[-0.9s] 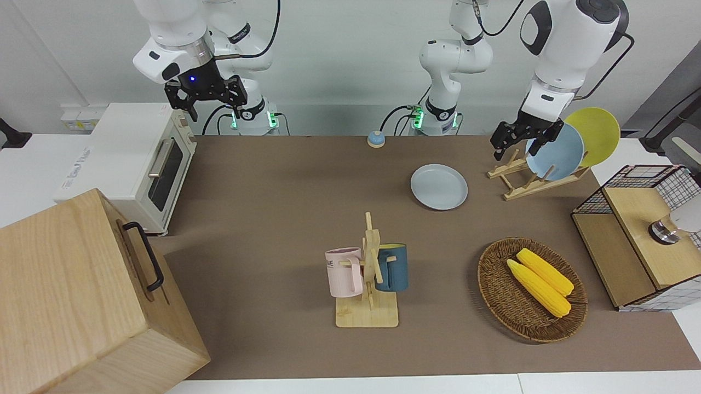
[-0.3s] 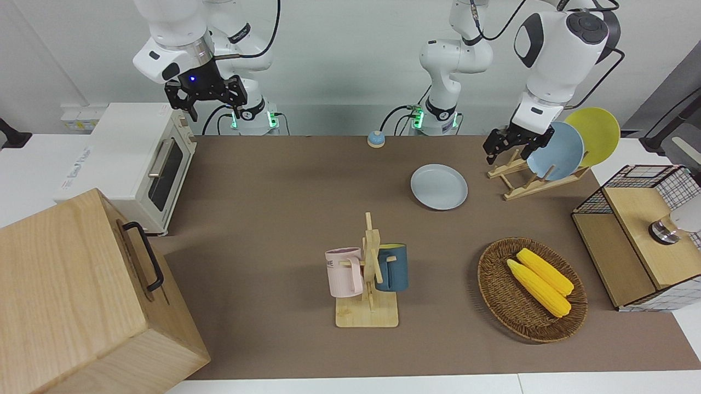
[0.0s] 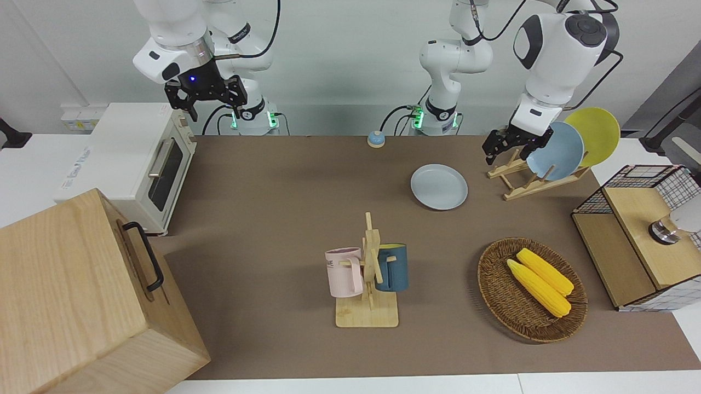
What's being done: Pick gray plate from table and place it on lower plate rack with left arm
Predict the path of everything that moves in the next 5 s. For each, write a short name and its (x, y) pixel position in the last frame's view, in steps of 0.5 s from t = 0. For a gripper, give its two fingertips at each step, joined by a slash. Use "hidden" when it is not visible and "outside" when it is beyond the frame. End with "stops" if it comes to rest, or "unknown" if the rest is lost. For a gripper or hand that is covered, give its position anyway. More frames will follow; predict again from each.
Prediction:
gray plate: (439, 186) (439, 186) (439, 186) (439, 186) (439, 186) (442, 191) (448, 194) (480, 179) (512, 165) (537, 153) (535, 153)
right gripper: (490, 164)/(522, 160) (475, 173)/(506, 169) (460, 187)/(485, 183) (454, 187)/(468, 184) (456, 188)/(460, 186) (460, 186)/(464, 185) (467, 183)/(471, 182) (491, 166)/(496, 164) (516, 149)/(520, 147) (535, 136)/(539, 134) (530, 138)/(534, 136)

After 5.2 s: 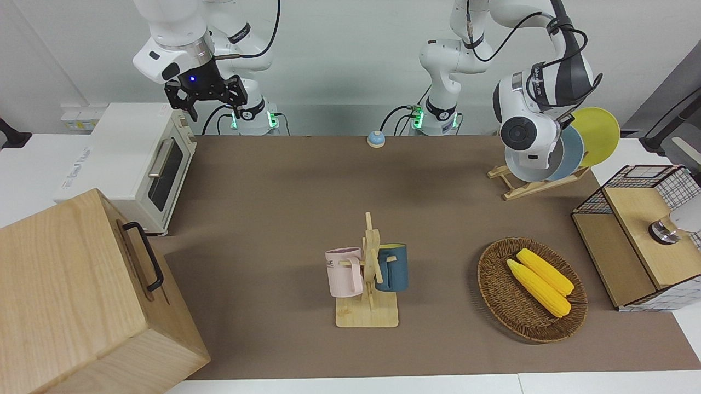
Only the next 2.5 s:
gray plate: (535, 153) (530, 159) (525, 164) (521, 169) stops
right gripper: (528, 139)/(532, 137) (522, 145)/(526, 143) (515, 151)/(521, 149) (509, 157)/(516, 155) (502, 162)/(515, 156) (494, 166)/(514, 158)

